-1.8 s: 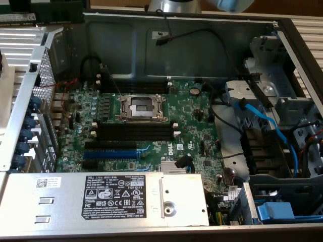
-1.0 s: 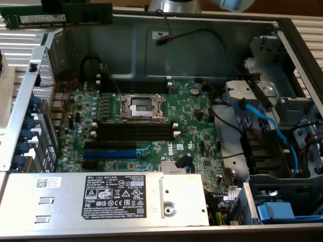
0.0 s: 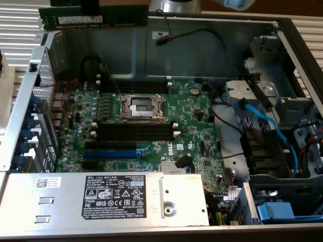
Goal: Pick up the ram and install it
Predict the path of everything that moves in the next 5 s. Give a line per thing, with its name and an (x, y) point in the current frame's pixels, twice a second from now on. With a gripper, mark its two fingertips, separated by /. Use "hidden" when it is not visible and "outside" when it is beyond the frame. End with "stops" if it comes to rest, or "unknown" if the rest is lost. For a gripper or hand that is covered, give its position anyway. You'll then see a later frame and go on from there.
green RAM stick: (94, 17) (103, 17) (112, 17) (122, 17) (131, 18) (135, 15) stops
gripper: (91, 15)/(91, 15) (108, 15)/(108, 16) (122, 15)/(123, 15) (128, 14)/(128, 15) (131, 15)/(131, 16) (131, 12)/(131, 13) stops

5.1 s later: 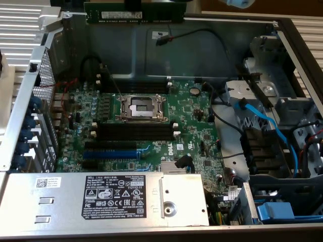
green RAM stick: (135, 13) (133, 13) (133, 15) (133, 19) (133, 24) (133, 29) (134, 36) (136, 45) (137, 52) (137, 57) (137, 64)
gripper: (131, 11)/(131, 12) (131, 12)/(131, 12) (127, 11)/(127, 11) (127, 15)/(127, 15) (128, 21)/(128, 22) (129, 27)/(129, 28) (130, 35)/(130, 36) (133, 46)/(133, 47) (133, 49)/(133, 50) (134, 55)/(134, 56) (134, 63)/(134, 64)

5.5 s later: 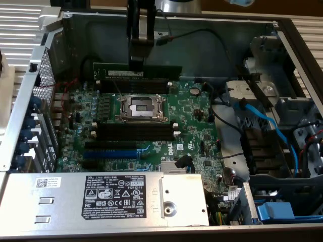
green RAM stick: (138, 72) (139, 79) (139, 86) (140, 93) (140, 99) (139, 104) (139, 110) (138, 113) stops
gripper: (134, 69)/(134, 70) (134, 75)/(134, 76) (134, 82)/(134, 82) (135, 91)/(135, 92) (138, 97)/(138, 98) (137, 105)/(137, 106) (136, 110)/(136, 111) (135, 113)/(135, 114) stops

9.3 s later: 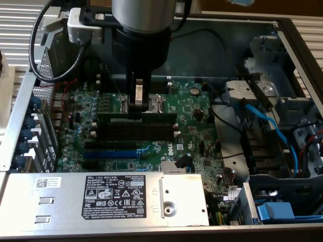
green RAM stick: (137, 118) (137, 119) (137, 120) (136, 121) (136, 122) (136, 123) stops
gripper: (134, 120)/(134, 121) (134, 120)/(134, 121) (134, 121)/(134, 122) (133, 122)/(133, 123) (133, 123)/(133, 124) (133, 124)/(133, 125) (133, 125)/(133, 126) stops

